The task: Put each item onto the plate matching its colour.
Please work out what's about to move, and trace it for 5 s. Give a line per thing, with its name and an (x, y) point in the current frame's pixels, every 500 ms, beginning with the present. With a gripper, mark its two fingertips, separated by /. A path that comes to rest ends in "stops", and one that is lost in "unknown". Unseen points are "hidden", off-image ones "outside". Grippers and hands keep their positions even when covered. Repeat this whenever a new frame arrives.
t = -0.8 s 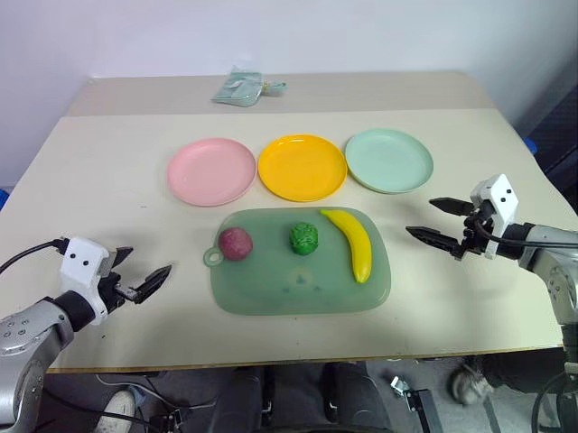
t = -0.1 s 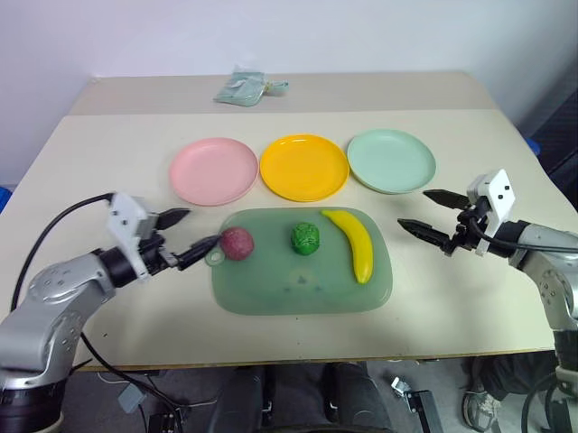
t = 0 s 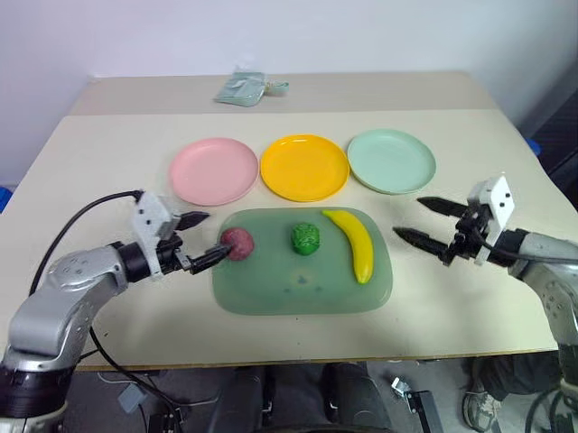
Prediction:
purple-red round fruit: (237, 244) (230, 213) (220, 184) (207, 169) (204, 170) (205, 170) (198, 171) stops
green round vegetable: (305, 238) (309, 238) (311, 237) (309, 238) (307, 237) (316, 210) (362, 171) (396, 169) (405, 176) stops
yellow banana: (357, 242) (360, 242) (361, 243) (359, 242) (358, 242) (360, 243) (356, 242) (355, 241) (352, 233) (315, 186) (297, 162)
left gripper: (210, 215)/(232, 246) (213, 199)/(235, 220) (210, 179)/(232, 191) (190, 158)/(217, 170) (196, 187)/(226, 211) (234, 238)/(258, 274) (241, 238)/(267, 274) (246, 236)/(272, 273) (247, 235)/(272, 270) (244, 234)/(270, 268) (204, 230)/(236, 259)
right gripper: (416, 199)/(392, 228) (400, 215)/(377, 248) (379, 222)/(358, 258) (354, 215)/(333, 252) (332, 214)/(312, 248) (324, 198)/(305, 222) (370, 160)/(349, 175) (376, 183)/(355, 206) (358, 211)/(338, 230) (319, 172)/(306, 184) (330, 156)/(312, 179)

